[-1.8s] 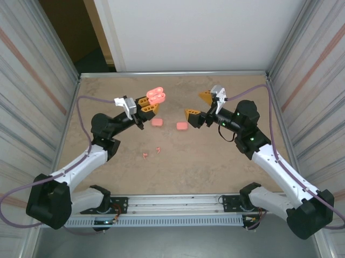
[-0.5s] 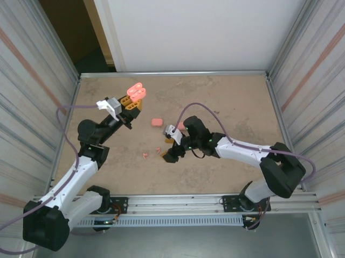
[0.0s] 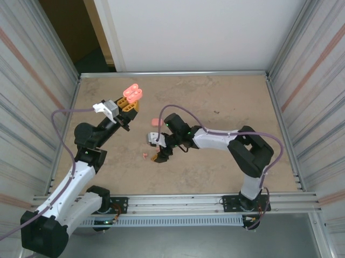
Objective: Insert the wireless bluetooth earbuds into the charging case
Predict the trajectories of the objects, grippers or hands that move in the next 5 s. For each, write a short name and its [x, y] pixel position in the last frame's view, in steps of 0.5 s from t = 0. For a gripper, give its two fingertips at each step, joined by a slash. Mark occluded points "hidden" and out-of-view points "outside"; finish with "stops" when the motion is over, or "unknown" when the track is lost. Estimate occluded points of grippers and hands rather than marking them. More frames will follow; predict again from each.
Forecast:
pink charging case: [133, 94] [133, 94] [133, 94] [133, 94] [133, 94] [133, 94] [133, 94] [134, 94] [139, 94] [155, 98] [160, 99]
pink earbud: [145, 155] [145, 155] [145, 155] [145, 155] [145, 155] [145, 155] [146, 153] [149, 144] [155, 131] [165, 115] hidden
robot's left gripper: [134, 99]/[137, 101] [134, 99]/[137, 101] [134, 99]/[137, 101] [134, 99]/[137, 102] [134, 99]/[137, 102] [134, 99]/[137, 102] [134, 99]/[137, 102] [135, 99]/[138, 102] [139, 100]/[142, 102] [155, 104]/[157, 107] [164, 104]/[166, 107]
robot's right gripper: [152, 158]/[150, 145] [148, 159]/[146, 150] [146, 158]/[143, 149] [146, 158]/[144, 151] [145, 157]/[143, 151] [145, 156]/[144, 153] [146, 153]/[145, 150] [149, 141]/[149, 138] [156, 129]/[157, 126] [167, 115]/[168, 112] [171, 105]/[173, 102]

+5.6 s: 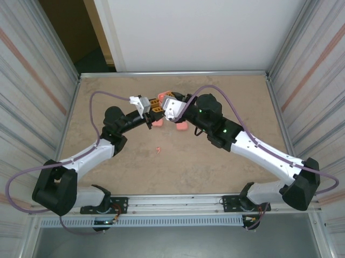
robot's right gripper: [166, 98]/[168, 95] [165, 99]/[166, 96] [165, 101]/[166, 98] [165, 101]/[166, 98] [165, 100]/[166, 97] [165, 100]/[166, 97] [165, 99]/[166, 96] [168, 103]/[169, 99] [170, 105]/[171, 101] [170, 104]/[171, 101] [168, 102]/[169, 99]

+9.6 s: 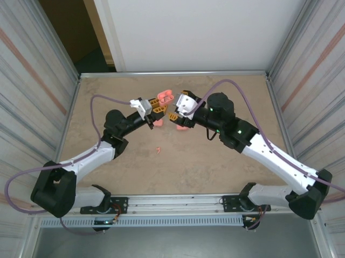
pink charging case: [165, 97] [151, 95] [143, 96] [142, 96] stops
pink earbud: [163, 100] [149, 98] [141, 99] [140, 100] stops
robot's left gripper: [165, 102]/[167, 106] [152, 100]/[154, 103] [145, 100]/[147, 104] [142, 102]/[145, 105] stops
robot's right gripper: [170, 112]/[177, 96] [185, 120]/[201, 105] [188, 128]/[201, 120] [181, 136]/[190, 130] [167, 140]/[174, 136] [157, 146]/[164, 143] [156, 148]/[162, 146] [155, 149]/[161, 147] stops

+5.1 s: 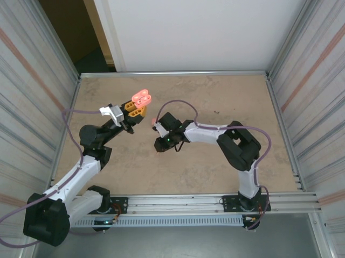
pink charging case: [141, 98] [147, 100] [158, 99] [166, 102] [173, 106] stops
pink earbud: [139, 102] [144, 103] [155, 102] [163, 104] [169, 106] stops
pink earbud: [157, 152] hidden hidden [181, 98] [179, 99] [178, 103] stops
robot's left gripper: [143, 103]/[145, 107] [148, 105]/[150, 109] [158, 104]/[159, 108] [166, 107]/[167, 110] [172, 110]/[172, 114] stops
robot's right gripper: [157, 148]/[159, 147] [175, 123]/[177, 122] [192, 107]/[194, 105] [188, 98]/[189, 95] [179, 100]/[180, 96] [179, 103]/[180, 100] [178, 108]/[180, 103] [180, 105]/[187, 92] [186, 105]/[200, 91] [186, 106]/[196, 98] [181, 107]/[188, 100]

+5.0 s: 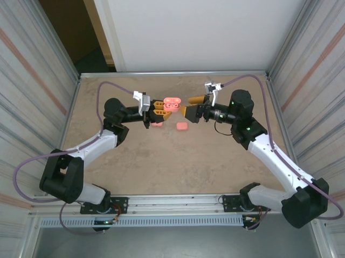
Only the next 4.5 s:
pink charging case: [172, 104] [172, 104] [172, 104] [172, 105] [172, 106] [172, 107] [171, 107] [169, 111] [167, 131] [171, 144]
robot's left gripper: [171, 109]/[171, 113] [171, 109]/[171, 113] [171, 109]/[171, 113] [171, 110]/[172, 113] [172, 110]/[172, 114] [172, 110]/[172, 114] [170, 109]/[170, 113] [168, 112]/[168, 116] [164, 133]/[165, 136] [169, 148]/[170, 151]
robot's right gripper: [181, 107]/[189, 100] [174, 108]/[180, 99] [172, 109]/[178, 100] [171, 111]/[176, 101] [171, 113]/[176, 100] [175, 113]/[181, 99] [185, 111]/[195, 101] [197, 113]/[209, 110] [199, 118]/[211, 115] [198, 118]/[210, 116]

